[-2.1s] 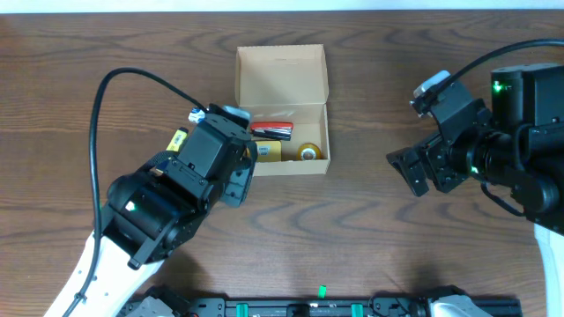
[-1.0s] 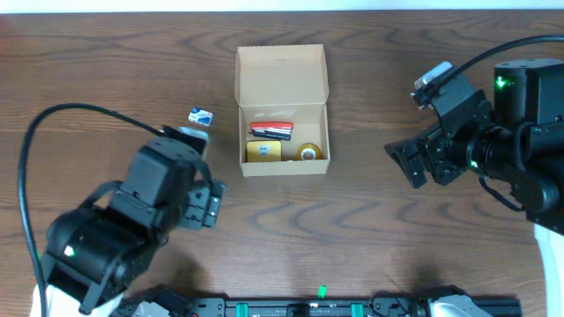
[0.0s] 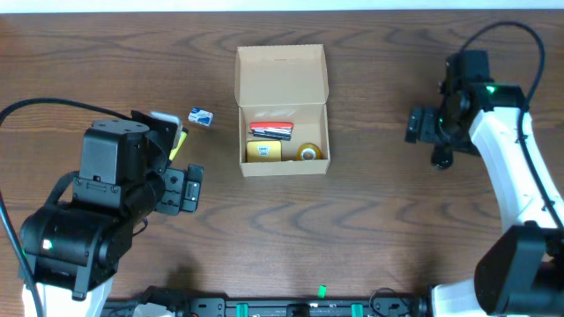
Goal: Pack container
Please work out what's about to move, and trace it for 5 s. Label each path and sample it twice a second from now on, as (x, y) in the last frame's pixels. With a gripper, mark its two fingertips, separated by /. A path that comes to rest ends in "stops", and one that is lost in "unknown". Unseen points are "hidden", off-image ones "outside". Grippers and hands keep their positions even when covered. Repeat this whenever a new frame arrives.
robot's left gripper: (141, 159)/(196, 172) (142, 158)/(196, 172) (142, 158)/(196, 172) (143, 156)/(197, 170) (155, 146)/(206, 160) (155, 144)/(207, 158) (155, 144)/(207, 158) (156, 141)/(207, 155) (154, 142)/(206, 156) (140, 153)/(196, 163) (138, 154)/(195, 164)
robot's right gripper: (414, 134)/(459, 144) (422, 137)/(465, 146) (423, 140)/(465, 147) (424, 141)/(467, 148) (420, 147)/(461, 154) (423, 150)/(453, 155) (428, 150)/(448, 154) (427, 149)/(444, 153) (410, 91)/(429, 91) (309, 102)/(325, 90) (272, 139)/(283, 122)

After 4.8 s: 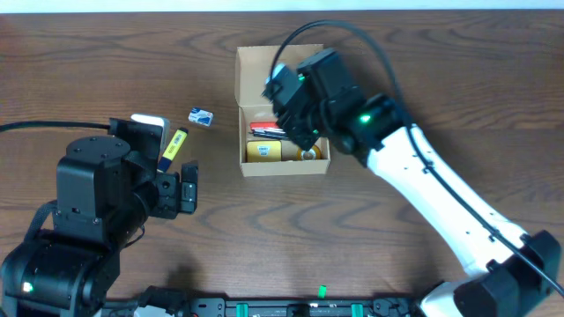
robot's right gripper: (278, 126)/(290, 109) (276, 144)/(283, 125) (284, 152)/(285, 132) (286, 159)/(284, 140) (279, 156)/(275, 138) (276, 149)/(272, 130) (273, 146)/(270, 127) (278, 158)/(274, 141) (283, 166)/(279, 149) stops

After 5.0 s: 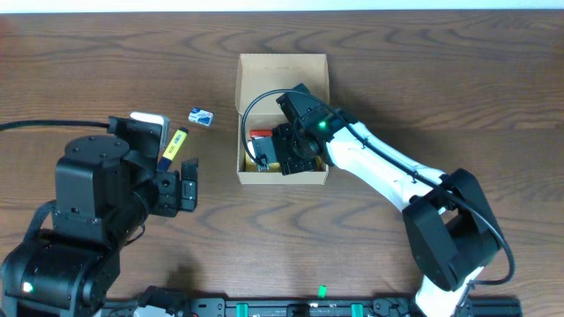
robot's left gripper: (138, 151)/(195, 162) (138, 149)/(195, 160) (136, 149)/(193, 159) (136, 149)/(194, 159) (136, 149)/(194, 159) (136, 150)/(194, 159) (154, 128)/(207, 134) (145, 112)/(192, 112) (167, 106)/(206, 116) (182, 102)/(217, 112) (186, 105)/(221, 114)
robot's right gripper: (281, 168)/(276, 145) (271, 145)/(272, 120) (311, 126)/(332, 108) (324, 133)/(348, 130) (325, 138)/(341, 136) (325, 137)/(347, 133) (337, 120)/(377, 111) (364, 130)/(413, 118) stops

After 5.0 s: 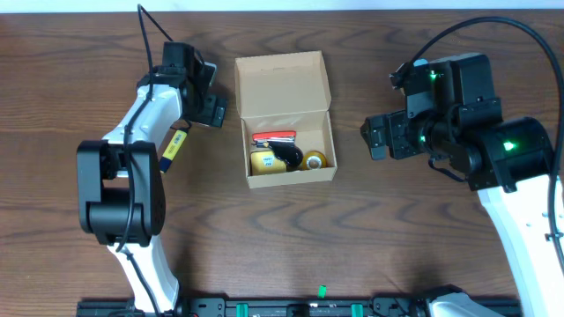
robot's left gripper: (186, 105)/(221, 114) (179, 108)/(215, 117) (181, 111)/(214, 119) (184, 111)/(211, 117) (184, 112)/(211, 116) (186, 116)/(209, 117) (188, 117)/(206, 117) (173, 90)/(193, 89) (223, 81)/(246, 81) (262, 123)/(283, 124) (267, 130)/(287, 130)

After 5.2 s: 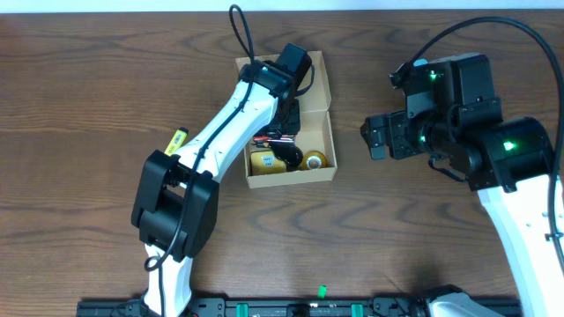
robot's left gripper: (266, 129)/(285, 129) (260, 130)/(279, 128) (252, 130)/(282, 126) (235, 100)/(272, 99) (125, 116)/(180, 115) (137, 129)/(180, 134) (152, 146)/(185, 152) (155, 146)/(186, 151) (153, 139)/(181, 146) (164, 137)/(185, 143) (166, 137)/(185, 141)

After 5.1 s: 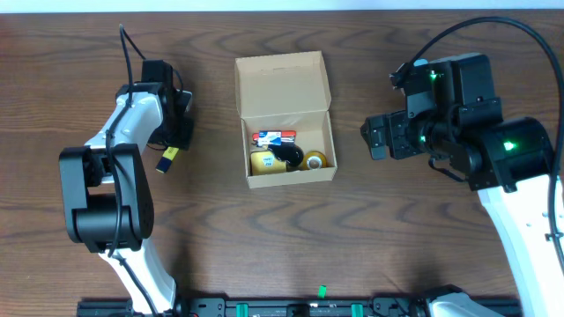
yellow highlighter with dark cap: (173, 150) (175, 152) (176, 155) (173, 136) (221, 116) (276, 122) (314, 129) (324, 136) stops
robot's left gripper: (166, 138)/(185, 142) (171, 141)/(184, 144) (175, 142)/(182, 143) (169, 126)/(176, 125) (246, 88)/(254, 87) (293, 103)/(301, 103) (310, 116)/(318, 115) (322, 127)/(330, 126) (321, 127)/(328, 126) (317, 125)/(325, 124) (310, 129)/(330, 126)

